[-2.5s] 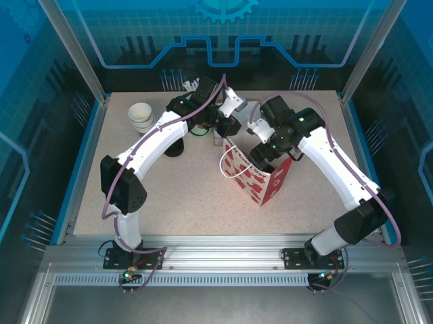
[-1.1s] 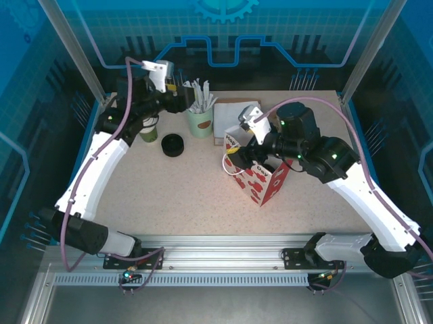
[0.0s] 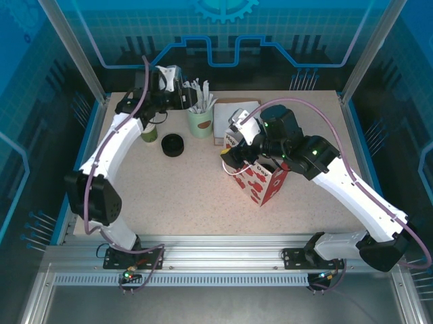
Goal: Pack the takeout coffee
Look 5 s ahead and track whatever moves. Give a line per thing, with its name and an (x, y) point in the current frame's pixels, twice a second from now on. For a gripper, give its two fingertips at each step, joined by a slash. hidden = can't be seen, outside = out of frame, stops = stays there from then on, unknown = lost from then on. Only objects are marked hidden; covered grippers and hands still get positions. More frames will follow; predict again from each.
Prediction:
white paper-wrapped straw: (202, 105) (202, 105) (202, 104) (209, 110) (224, 126) (237, 139) hidden hidden hidden hidden hidden
robot's left gripper: (185, 96)/(196, 95) (188, 93)/(204, 95) (198, 101)/(201, 102) (189, 88)/(192, 89) (193, 112)/(195, 113) (232, 128)/(234, 130) (244, 129)/(247, 132) (210, 115)/(218, 119) (169, 120)/(188, 121) (200, 131)/(214, 133) (217, 126)/(227, 128)
robot's right gripper: (223, 152)/(239, 131) (223, 153)/(239, 133) (224, 154)/(239, 133) (227, 154)/(243, 133) (261, 137)/(286, 120) (270, 140)/(296, 125) (269, 144)/(295, 128) (241, 155)/(260, 137) (225, 150)/(244, 130) (249, 137)/(272, 120) (253, 137)/(276, 121)

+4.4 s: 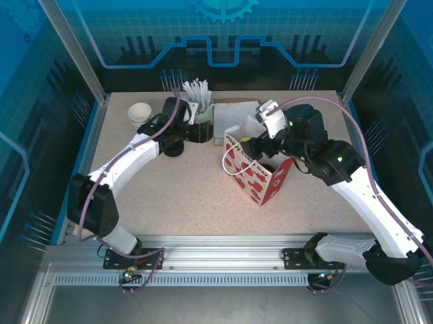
white paper napkin: (237, 119) (237, 119) (237, 119) (237, 119) (237, 119) (237, 119) (237, 119) (237, 116) (238, 106) (240, 94) (240, 72)
white paper napkin: hidden hidden hidden hidden hidden hidden hidden hidden (236, 119) (235, 116) (233, 108)
robot's left gripper: (195, 129)/(210, 131) (216, 127)/(226, 130) (225, 123)/(233, 127) (224, 123)/(233, 128) (221, 124)/(231, 130) (223, 127)/(230, 130) (225, 128)/(228, 129) (227, 122)/(228, 123) (229, 113)/(230, 113) (232, 96)/(232, 96) (226, 69)/(226, 69)
robot's right gripper: (245, 139)/(267, 121) (253, 136)/(276, 120) (253, 138)/(276, 122) (253, 139)/(276, 123) (252, 141)/(274, 124) (251, 141)/(274, 125) (251, 142)/(273, 125) (250, 143)/(272, 126) (250, 144)/(272, 128) (250, 144)/(272, 128) (260, 138)/(284, 122)

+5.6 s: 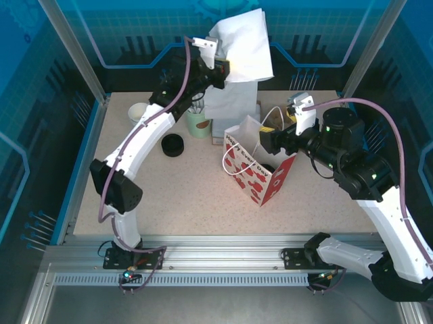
white paper napkin: (241, 47) (242, 61) (244, 76) (244, 76) (243, 73) (242, 70) (250, 75) (259, 83) (263, 112) (266, 123) (266, 128)
white paper napkin: (231, 99) (233, 104) (234, 110) (235, 111) (236, 112) (236, 113) (237, 111) (237, 107) stops
robot's left gripper: (227, 63)/(227, 63) (235, 83)/(236, 83) (234, 87)/(235, 88) (228, 81)/(228, 81) (229, 78)/(230, 78) (230, 83)/(231, 83) (226, 88)/(235, 90) (210, 86)/(223, 89) (198, 112)/(211, 115) (196, 116)/(209, 119) (196, 118)/(208, 121)
robot's right gripper: (263, 128)/(288, 113) (264, 128)/(289, 114) (264, 129)/(289, 116) (270, 93)/(293, 90) (256, 76)/(269, 78) (256, 76)/(256, 76) (256, 63)/(256, 63) (259, 69)/(260, 69) (270, 112)/(270, 111) (273, 127)/(273, 126) (273, 124)/(273, 123)

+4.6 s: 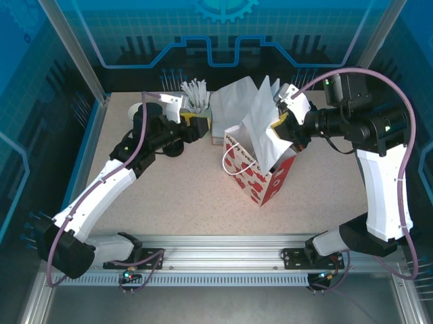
white paper napkin: (267, 126) (266, 128) (265, 131) (265, 135) (265, 140) (263, 142) (260, 145) stops
robot's left gripper: (196, 116)/(209, 120) (196, 118)/(208, 121) (195, 119)/(208, 122) (194, 120)/(207, 123) (194, 121)/(206, 124) (194, 121)/(206, 124) (192, 126)/(205, 128) (190, 128)/(203, 131) (190, 129)/(203, 132) (183, 133)/(199, 136) (141, 143)/(165, 139)
robot's right gripper: (273, 128)/(273, 127) (274, 121)/(274, 121) (273, 118)/(273, 118) (274, 113)/(274, 113) (274, 126)/(274, 126) (267, 140)/(267, 139) (262, 146)/(268, 136) (267, 146)/(273, 139) (268, 150)/(268, 150) (270, 144)/(283, 132) (316, 128)/(345, 128)

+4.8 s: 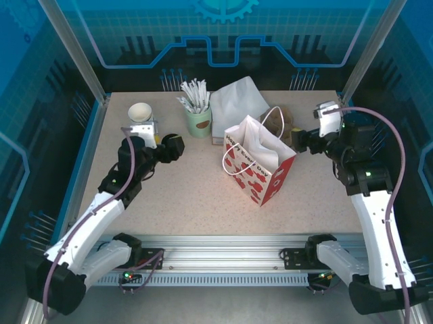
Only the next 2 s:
robot's left gripper: (159, 137)/(180, 137) (128, 149)/(152, 142) (134, 156)/(156, 151) (137, 151)/(159, 148) (140, 152)/(162, 150)
robot's right gripper: (296, 130)/(324, 121) (313, 145)/(340, 148) (295, 150)/(319, 151) (286, 149)/(309, 148) (284, 152)/(307, 151)

